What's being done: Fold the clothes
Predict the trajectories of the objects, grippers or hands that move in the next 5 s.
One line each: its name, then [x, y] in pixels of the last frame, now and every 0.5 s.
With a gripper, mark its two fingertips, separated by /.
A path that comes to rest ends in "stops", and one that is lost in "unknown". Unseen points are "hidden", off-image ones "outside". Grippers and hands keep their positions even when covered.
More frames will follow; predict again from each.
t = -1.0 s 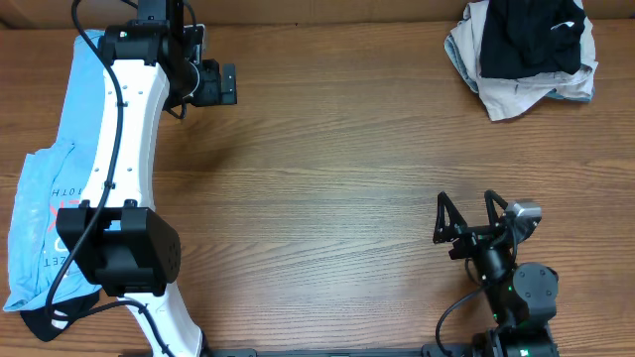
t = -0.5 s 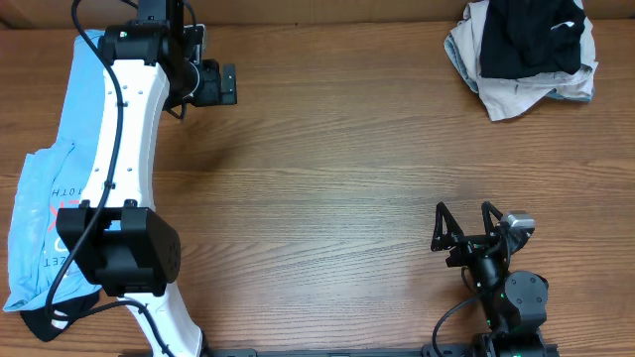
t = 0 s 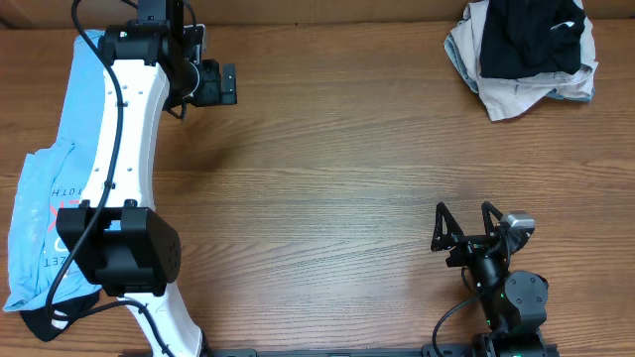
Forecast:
robot's left gripper: [187, 99]/[235, 94] [188, 95]/[237, 92] [141, 63]/[212, 70] [156, 147]/[221, 157] [162, 187]/[223, 194] [175, 206]/[229, 211] stops

